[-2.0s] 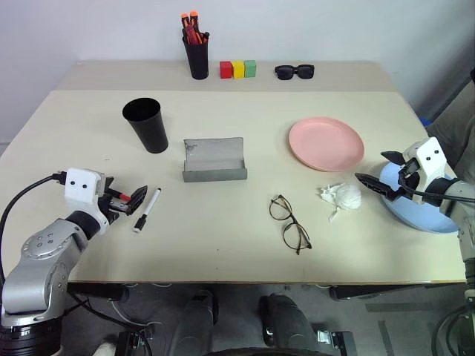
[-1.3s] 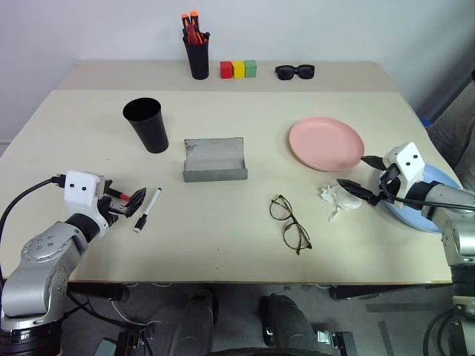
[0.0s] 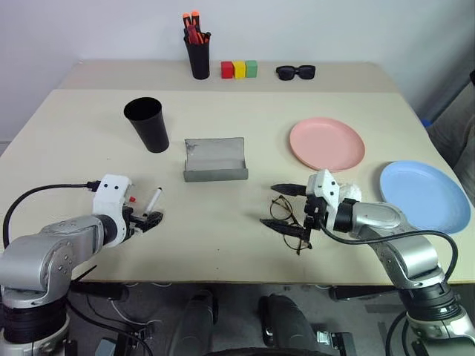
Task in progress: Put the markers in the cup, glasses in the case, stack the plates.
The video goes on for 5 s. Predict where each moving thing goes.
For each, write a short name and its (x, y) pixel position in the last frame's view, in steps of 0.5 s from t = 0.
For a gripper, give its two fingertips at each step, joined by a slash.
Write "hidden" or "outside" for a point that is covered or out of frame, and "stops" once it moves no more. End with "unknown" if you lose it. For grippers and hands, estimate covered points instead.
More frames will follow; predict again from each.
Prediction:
white marker with black cap: (147, 210) (137, 164) (125, 106) (123, 59) hidden (154, 125) (154, 125) (154, 125) (154, 125) hidden hidden
black marker with red cap: (111, 191) (111, 191) (111, 191) (111, 191) hidden (111, 191) hidden hidden (111, 45) (132, 79) (136, 108)
left gripper: (134, 209)/(163, 214) (130, 165)/(152, 169) (123, 112)/(136, 112) (124, 68)/(131, 67) (121, 79)/(156, 76) (24, 152)/(65, 127) (29, 138)/(52, 125) (34, 125)/(39, 122) (111, 55)/(117, 53) (135, 75)/(148, 72) (173, 109)/(193, 119)
right gripper: (260, 220)/(270, 187) (243, 215)/(254, 179) (228, 201)/(242, 164) (215, 191)/(231, 154) (214, 193)/(230, 156) (216, 194)/(232, 157) (218, 199)/(233, 161) (220, 203)/(233, 165) (231, 145)/(257, 118) (232, 149)/(258, 123) (253, 170)/(272, 139)

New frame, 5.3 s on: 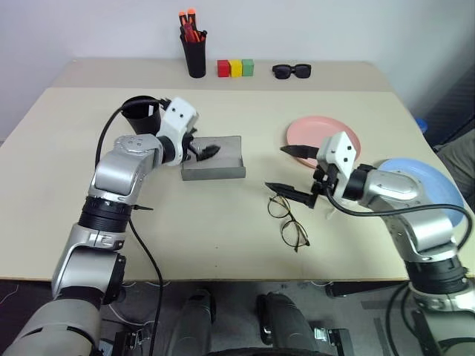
gray glasses case: (215, 159) (216, 159) (218, 181) (218, 190) (216, 192) (215, 192) (215, 192) (215, 192) (215, 192) (214, 193) (212, 198)
round-framed eyeglasses: (291, 224) (291, 224) (291, 224) (291, 224) (293, 224) (288, 217) (221, 180) (216, 187) (213, 191) (214, 192) (212, 195)
left gripper: (195, 130)/(220, 147) (204, 166)/(215, 177) (207, 194)/(213, 202) (214, 193)/(218, 215) (203, 201)/(209, 230) (185, 207)/(197, 232) (165, 205)/(182, 225) (159, 198)/(177, 218) (166, 174)/(179, 186) (195, 151)/(197, 154) (213, 169)/(215, 171)
right gripper: (265, 183)/(280, 148) (276, 215)/(286, 179) (279, 220)/(289, 188) (285, 220)/(298, 194) (291, 220)/(299, 208) (288, 213)/(290, 208) (220, 176)/(220, 173) (216, 188)/(218, 184) (221, 196)/(223, 182) (250, 199)/(256, 173) (284, 198)/(293, 174)

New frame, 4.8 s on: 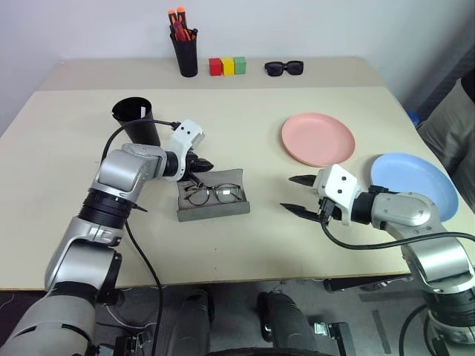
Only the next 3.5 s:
gray glasses case: (212, 195) (212, 201) (212, 207) (212, 212) stops
pink plate: (327, 143) (327, 139) (328, 133) (330, 128) (414, 166) (414, 185) (419, 187) (419, 187)
crumpled white tissue: (342, 197) (342, 197) (342, 197) (342, 197) (342, 197) (338, 192) (342, 190) (393, 168)
left gripper: (212, 164)/(214, 167) (214, 170)/(216, 172) (216, 172)/(217, 175) (217, 174)/(218, 177) (278, 199)/(278, 202) (272, 195)/(272, 198) (266, 193)/(267, 195) (255, 185)/(256, 188)
right gripper: (280, 203)/(288, 179) (291, 189)/(298, 168) (302, 172)/(308, 157) (312, 156)/(317, 147) (393, 195)/(399, 187) (357, 194)/(370, 173) (344, 190)/(347, 184) (397, 173)/(400, 167)

